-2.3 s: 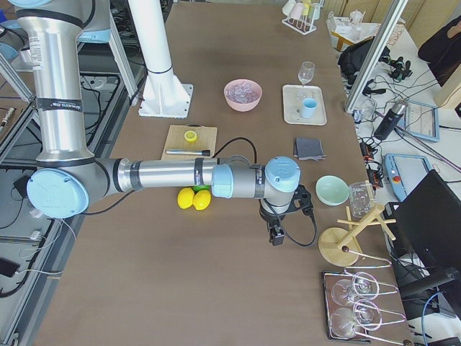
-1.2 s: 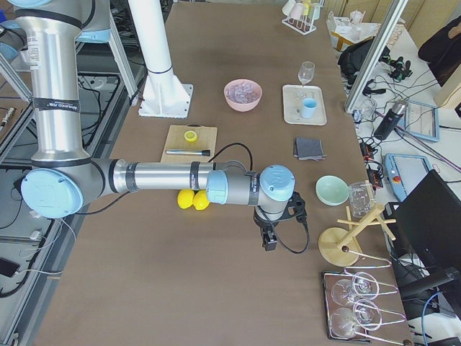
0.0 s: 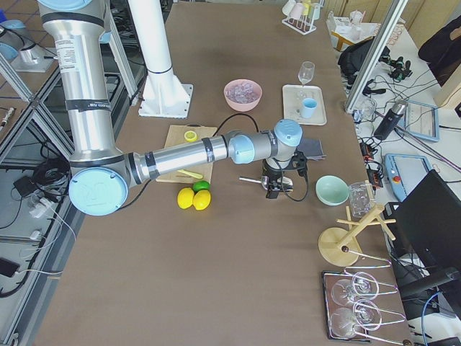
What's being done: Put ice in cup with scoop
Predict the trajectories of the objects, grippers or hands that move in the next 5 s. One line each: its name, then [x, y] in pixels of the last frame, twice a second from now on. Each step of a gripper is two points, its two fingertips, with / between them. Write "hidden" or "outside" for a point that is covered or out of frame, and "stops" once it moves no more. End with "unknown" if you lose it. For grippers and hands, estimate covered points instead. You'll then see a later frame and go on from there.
metal ice scoop: [272, 183] [272, 183] [272, 183] [272, 183] [272, 183] [271, 178] [270, 172] [268, 159] [267, 137] [256, 123] [242, 113]
robot's left gripper: outside/[260, 3] [262, 0]/[262, 7] [265, 12]/[262, 18] [262, 30]/[256, 35] [259, 39]/[251, 43] [253, 53]/[242, 55] [252, 62]/[239, 63] [253, 70]/[239, 71] [254, 80]/[239, 81] [253, 83]/[238, 84] [251, 86]/[236, 87]
robot's right gripper: [264, 177]/[268, 197] [257, 164]/[257, 182] [252, 167]/[251, 184] [252, 172]/[251, 189] [251, 175]/[249, 189] [250, 178]/[249, 188] [248, 176]/[247, 180] [243, 154]/[243, 158] [244, 141]/[245, 145] [240, 134]/[243, 137] [229, 124]/[233, 125]

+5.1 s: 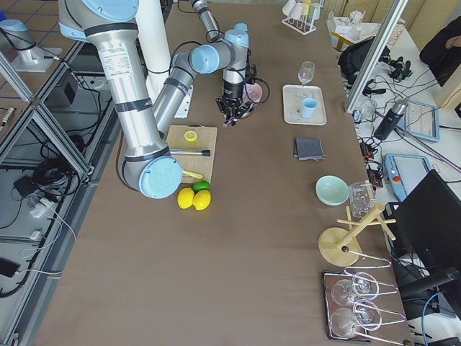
metal ice scoop: [241, 112] [242, 104] [243, 96] [243, 91] [243, 91] [245, 92] stops
robot's right gripper: [228, 123]/[232, 125] [231, 116]/[236, 117] [240, 107]/[244, 108] [241, 102]/[245, 102] stops

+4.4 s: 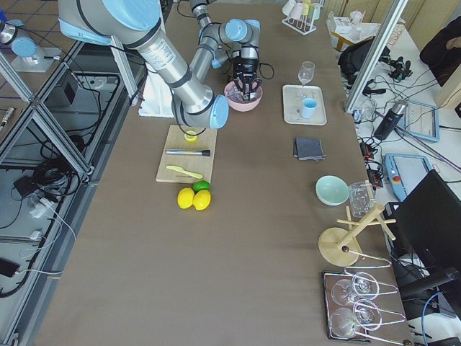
metal ice scoop: [247, 92] [248, 92] [248, 93] [249, 93] [250, 93] [250, 92] [251, 88] [251, 83] [257, 82] [268, 85] [277, 89]
robot's right gripper: [244, 101]/[248, 101] [241, 103]/[245, 103] [242, 104]/[246, 105] [244, 104]/[247, 104] [242, 103]/[246, 104] [241, 105]/[245, 105] [242, 104]/[246, 105] [241, 97]/[245, 98] [245, 91]/[248, 92] [253, 95]/[256, 96] [263, 104]/[265, 106]

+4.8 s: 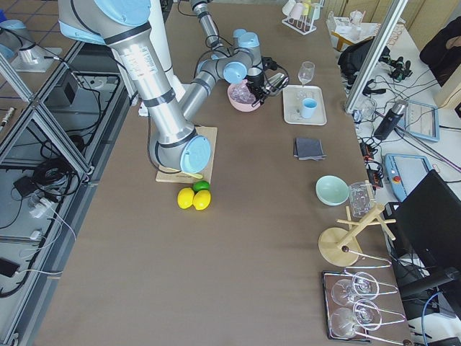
metal ice scoop: [274, 86] [280, 91] [285, 96] [289, 95] [292, 93] [294, 91] [294, 95] [294, 106] [291, 121] [279, 144] [271, 158]
robot's left gripper: [249, 91]/[234, 91] [252, 86]/[237, 86] [255, 80]/[241, 81] [260, 72]/[246, 73] [264, 59]/[251, 60] [270, 46]/[259, 49] [273, 33]/[264, 37] [270, 23]/[265, 27] [265, 14]/[263, 18] [261, 3]/[261, 7] outside/[259, 4]
robot's right gripper: [259, 102]/[262, 104] [267, 104]/[269, 106] [270, 99]/[272, 101] [271, 95]/[273, 97] [276, 92]/[278, 94] [279, 90]/[281, 93] [281, 90]/[283, 92] [280, 102]/[282, 105] [267, 127]/[269, 129] [256, 148]/[257, 151] [246, 158]/[246, 161]

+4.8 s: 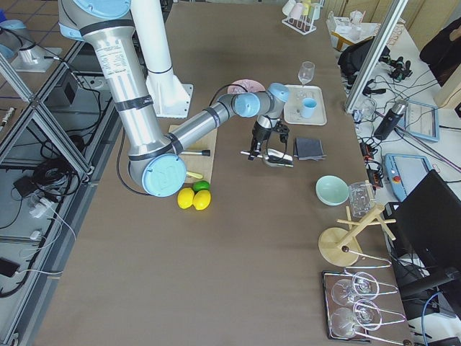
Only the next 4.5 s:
metal ice scoop: [273, 158] [268, 159] [263, 161] [259, 162] stops
robot's right gripper: [250, 156]/[250, 159] [239, 160]/[239, 163] [236, 162]/[236, 165] [238, 157]/[238, 167] [248, 146]/[248, 160] [266, 151]/[265, 168] [270, 186]/[271, 208] [262, 210]/[265, 235] [258, 216]/[259, 241] [254, 219]/[255, 244]

